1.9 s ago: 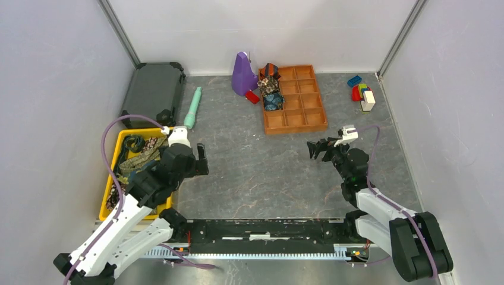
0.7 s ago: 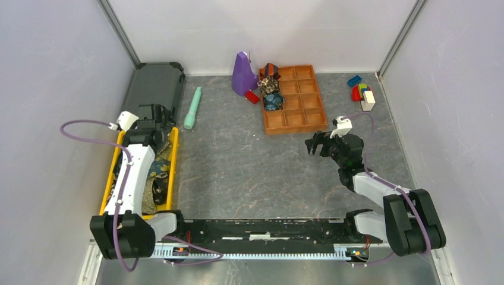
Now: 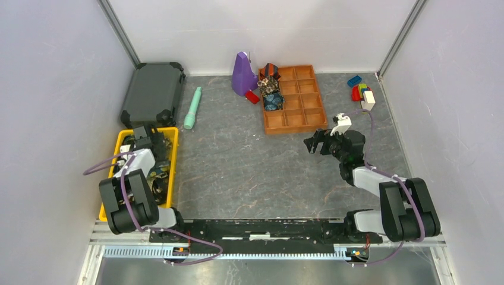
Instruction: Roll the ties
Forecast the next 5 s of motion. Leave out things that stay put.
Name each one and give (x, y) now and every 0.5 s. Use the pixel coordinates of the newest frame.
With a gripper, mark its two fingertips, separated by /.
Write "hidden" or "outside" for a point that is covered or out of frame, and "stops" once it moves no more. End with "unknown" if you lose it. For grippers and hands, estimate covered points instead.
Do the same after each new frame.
olive-green patterned tie: (145, 164) (145, 164) (145, 164) (146, 162) (149, 151) (148, 124) (183, 91) (255, 75) (264, 135) (250, 169) (250, 169)
robot's left gripper: (166, 157)/(163, 139) (164, 151)/(159, 135) (160, 147)/(158, 139) (154, 138)/(154, 138) (144, 116)/(144, 116) (135, 77)/(135, 77) (173, 34)/(173, 34) (254, 22)/(254, 22) (225, 122)/(225, 122) (205, 154)/(205, 154) (201, 161)/(201, 161)
robot's right gripper: (305, 140)/(320, 138) (304, 140)/(318, 138) (305, 139)/(318, 137) (305, 139)/(318, 138) (306, 137)/(318, 136) (309, 135)/(322, 133) (325, 106)/(343, 102) (340, 106)/(363, 104) (331, 127)/(351, 124) (291, 163)/(304, 159) (275, 159)/(286, 155)

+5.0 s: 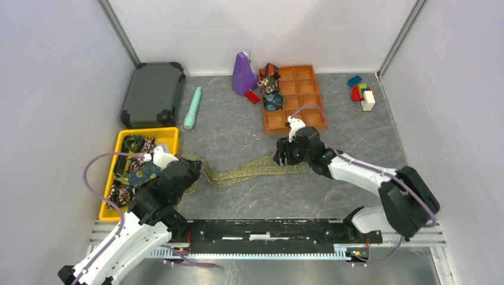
olive-green patterned tie: (250, 169) (250, 169) (266, 172) (289, 179) (295, 182) (293, 183) (288, 183) stops
robot's left gripper: (200, 161)/(200, 161) (202, 166)/(202, 166) (219, 174)/(219, 174) (239, 186)/(239, 186) (239, 200)/(252, 194) (220, 181)/(237, 176) (205, 174)/(220, 165) (209, 180)/(215, 176) (212, 180)/(212, 180) (210, 188)/(213, 186) (214, 195)/(218, 193)
robot's right gripper: (274, 158)/(286, 155) (279, 157)/(291, 155) (303, 152)/(314, 153) (339, 157)/(352, 163) (348, 160)/(361, 166) (348, 160)/(363, 167) (344, 156)/(359, 162) (339, 163)/(353, 169) (338, 161)/(352, 167) (337, 156)/(351, 161) (337, 155)/(351, 161)

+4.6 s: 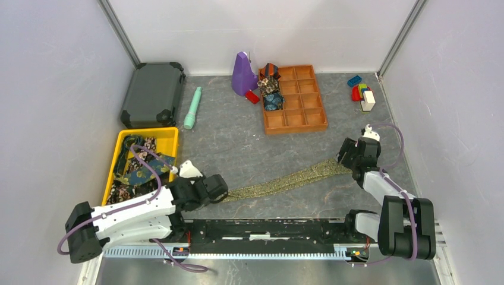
robot's left gripper: (211, 194)/(215, 190) (217, 185)/(221, 183) (210, 177)/(215, 176) (205, 193)/(208, 192) (207, 203)/(210, 202) (208, 196)/(215, 194) (197, 176)/(215, 175) (194, 174)/(211, 176) stops
robot's right gripper: (337, 155)/(351, 161) (337, 155)/(351, 161) (337, 156)/(351, 161) (337, 154)/(351, 159) (337, 152)/(351, 158) (337, 151)/(351, 156) (347, 156)/(363, 164) (350, 164)/(361, 172) (357, 163)/(359, 165) (353, 164)/(353, 164) (354, 162)/(354, 162)

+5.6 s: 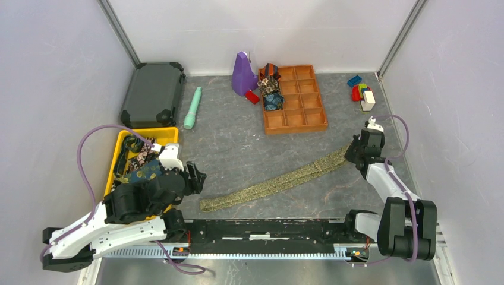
olive-green patterned tie: (289, 179) (289, 179) (289, 179) (289, 179) (293, 175) (301, 168) (307, 164) (307, 164) (307, 164) (308, 163) (311, 158)
robot's left gripper: (190, 173)/(206, 174) (190, 173)/(206, 174) (190, 173)/(205, 174) (190, 174)/(205, 175) (189, 174)/(205, 175) (188, 173)/(204, 174) (195, 174)/(212, 176) (206, 191)/(220, 189) (210, 202)/(220, 197) (213, 201)/(223, 196) (215, 198)/(224, 193)
robot's right gripper: (348, 153)/(348, 153) (347, 155)/(347, 155) (343, 155)/(351, 158) (338, 151)/(349, 155) (339, 151)/(349, 155) (346, 138)/(357, 142) (351, 134)/(363, 139) (312, 157)/(325, 159) (284, 167)/(294, 166) (284, 172)/(295, 172) (287, 167)/(297, 167)

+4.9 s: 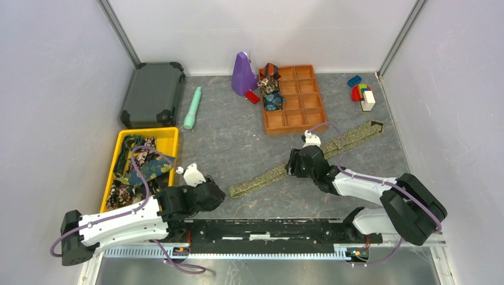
robot's left gripper: (215, 199)/(224, 194) (238, 169)/(246, 168) (271, 155)/(276, 156) (279, 159)/(283, 160) (282, 162)/(285, 162) (272, 156)/(283, 159) (227, 161)/(249, 159) (216, 187)/(229, 180) (221, 198)/(229, 191) (226, 196)/(231, 189) (229, 195)/(231, 193)
robot's right gripper: (287, 166)/(297, 167) (297, 173)/(304, 173) (298, 174)/(300, 174) (296, 171)/(298, 170) (295, 170)/(298, 170) (295, 171)/(300, 171) (290, 175)/(308, 170) (284, 169)/(301, 162) (284, 174)/(301, 167) stops

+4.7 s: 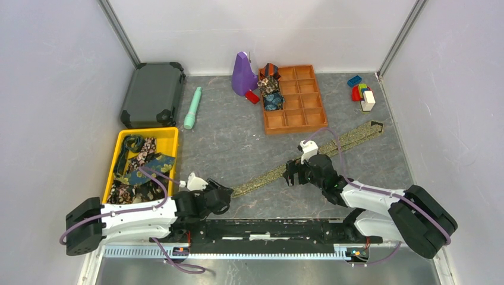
olive-green patterned tie: (311, 158) (311, 158) (308, 158) (305, 159) (302, 160) (299, 160) (298, 160) (296, 160) stops
robot's left gripper: (227, 196)/(232, 190) (230, 194)/(230, 194) (226, 189)/(226, 189) (222, 190)/(222, 190) (218, 190)/(218, 190) (217, 190)/(217, 190) (215, 188)/(215, 188) stops
robot's right gripper: (284, 174)/(300, 167) (284, 174)/(300, 167) (282, 173)/(298, 166) (255, 178)/(263, 172) (231, 189)/(231, 188) (223, 190)/(223, 189) (225, 183)/(226, 183) (227, 189)/(227, 189) (223, 189)/(223, 189) (220, 189)/(221, 189) (219, 188)/(219, 188)

